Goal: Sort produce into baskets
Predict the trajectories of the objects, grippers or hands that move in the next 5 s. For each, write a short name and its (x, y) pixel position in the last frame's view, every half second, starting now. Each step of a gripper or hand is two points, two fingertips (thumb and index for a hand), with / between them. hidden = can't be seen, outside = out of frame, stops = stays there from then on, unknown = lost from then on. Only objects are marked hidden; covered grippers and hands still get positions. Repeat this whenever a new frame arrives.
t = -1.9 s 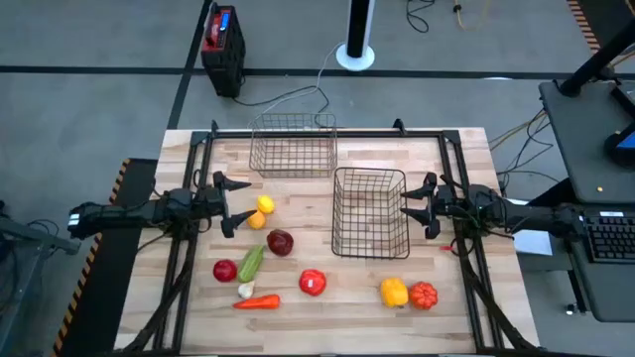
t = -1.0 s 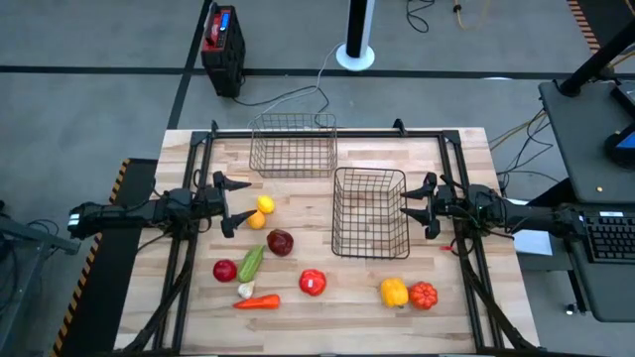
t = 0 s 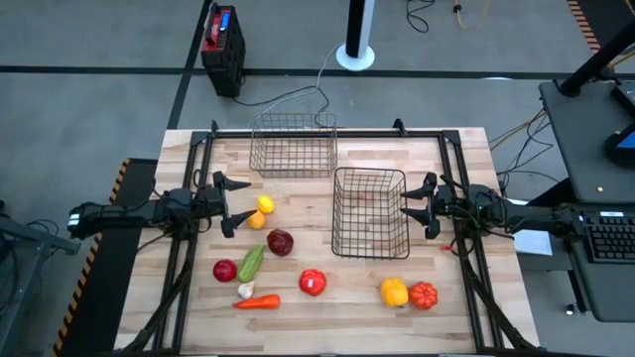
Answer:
robot's left gripper: (252, 186)/(257, 210) (252, 186)/(257, 210) (252, 185)/(257, 209) (252, 187)/(255, 205) (245, 175)/(251, 186) (250, 181)/(250, 193) (259, 192)/(257, 210) (269, 214)/(268, 240) (277, 234)/(267, 259) (279, 239)/(264, 263) (286, 238)/(276, 263)
robot's right gripper: (399, 209)/(399, 197) (399, 209)/(399, 197) (400, 194)/(401, 186) (400, 195)/(402, 185) (402, 189)/(404, 179) (402, 188)/(404, 178) (402, 189)/(404, 179) (400, 190)/(403, 180) stops

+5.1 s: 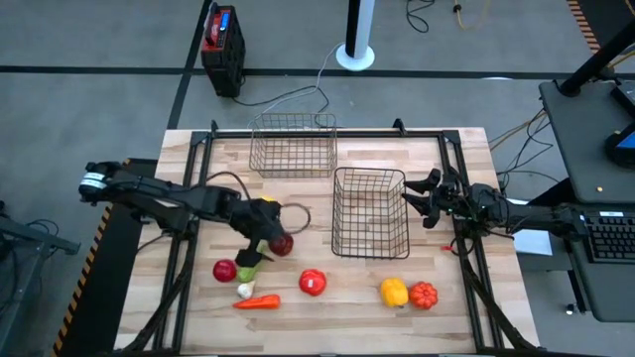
dark red apple: (280, 242) (280, 242) (280, 242) (281, 243) (282, 244) (286, 228) (295, 165) (286, 129) (280, 136) (280, 146) (281, 149)
robot's left gripper: (283, 235)/(271, 260) (280, 229)/(267, 251) (283, 231)/(271, 253) (288, 234)/(276, 255) (287, 235)/(277, 253) (288, 220)/(280, 240) (296, 152)/(300, 176) (282, 120)/(294, 135) (275, 131)/(283, 148) (278, 137)/(277, 156) (282, 140)/(281, 158)

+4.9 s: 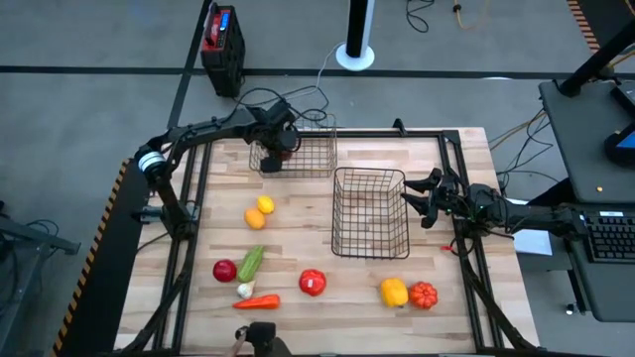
hand on the left: (247, 355)/(245, 331) (249, 354)/(248, 327) (249, 351)/(249, 324) (248, 347)/(250, 321) (248, 344)/(251, 318) (249, 344)/(252, 319) (250, 343)/(252, 319) (250, 343)/(253, 317) (246, 347)/(247, 320) outside outside
robot's left gripper: (281, 141)/(280, 159) (283, 139)/(282, 158) (285, 137)/(284, 156) (285, 135)/(284, 153) (285, 139)/(283, 157) (285, 141)/(283, 159) (285, 143)/(283, 161) (285, 142)/(283, 161) (284, 136)/(282, 157) (281, 139)/(284, 161) (274, 168)/(281, 193)

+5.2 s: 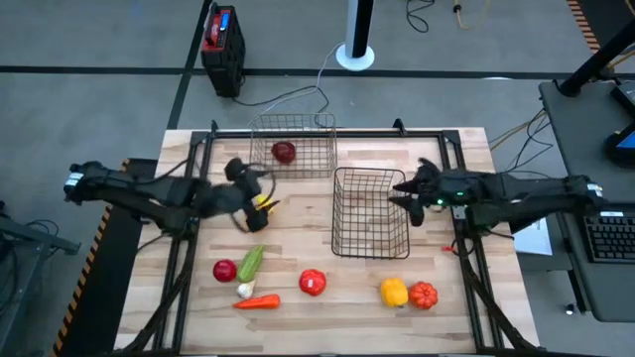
yellow bell pepper: (394, 292) (394, 292) (394, 292) (394, 292) (394, 292) (394, 292) (394, 292) (394, 292) (394, 292) (389, 296) (374, 311)
robot's left gripper: (268, 175)/(279, 201) (265, 194)/(275, 221) (259, 199)/(269, 225) stops
robot's right gripper: (386, 200)/(390, 190) (391, 232)/(397, 221) (405, 298)/(416, 287) (407, 311)/(420, 302) (391, 301)/(412, 286) (388, 301)/(408, 285) (388, 299)/(408, 285) (384, 300)/(404, 285) (386, 298)/(405, 284) (384, 302)/(400, 288) (359, 317)/(369, 296)

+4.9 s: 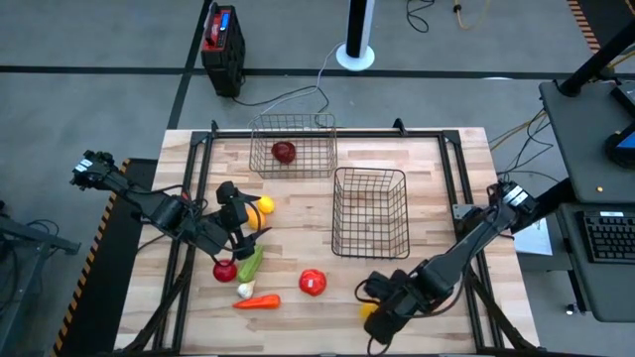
yellow bell pepper: (374, 311) hidden (361, 202) (361, 203) (358, 205) (356, 205) (355, 205) (354, 205) (355, 208) stops
robot's left gripper: (262, 199)/(271, 227) (265, 208)/(273, 235) (269, 213)/(275, 240) (278, 226)/(281, 256) (286, 236)/(287, 265) (290, 232)/(291, 262) (290, 232)/(292, 261) (291, 232)/(293, 261) (291, 232)/(294, 261) (290, 236)/(291, 266) (295, 253)/(292, 278)
robot's right gripper: (368, 323)/(379, 303) (355, 249)/(361, 225) (361, 213)/(361, 191) (364, 214)/(361, 194) (357, 215)/(354, 195) (355, 215)/(353, 194) (354, 215)/(352, 194) (351, 209)/(353, 187) (350, 216)/(351, 195) (359, 215)/(362, 191) (363, 252)/(367, 226)

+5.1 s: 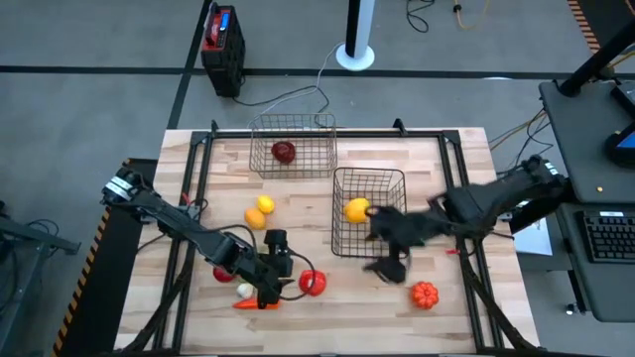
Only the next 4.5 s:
robot's left gripper: (297, 257)/(294, 280) (299, 282)/(299, 283) (305, 285)/(305, 286) (303, 283)/(303, 283) (302, 283)/(302, 283) (301, 275)/(301, 275) (304, 274)/(304, 274) (304, 278)/(304, 278) (304, 279)/(304, 279) (298, 272)/(298, 272)
robot's right gripper: (363, 269)/(365, 242) (354, 306)/(364, 280) (335, 309)/(351, 290) (327, 302)/(342, 284) (323, 306)/(334, 284) (320, 297)/(333, 277) (317, 293)/(330, 273) (315, 295)/(328, 275) (315, 295)/(326, 277) (314, 299)/(325, 280)

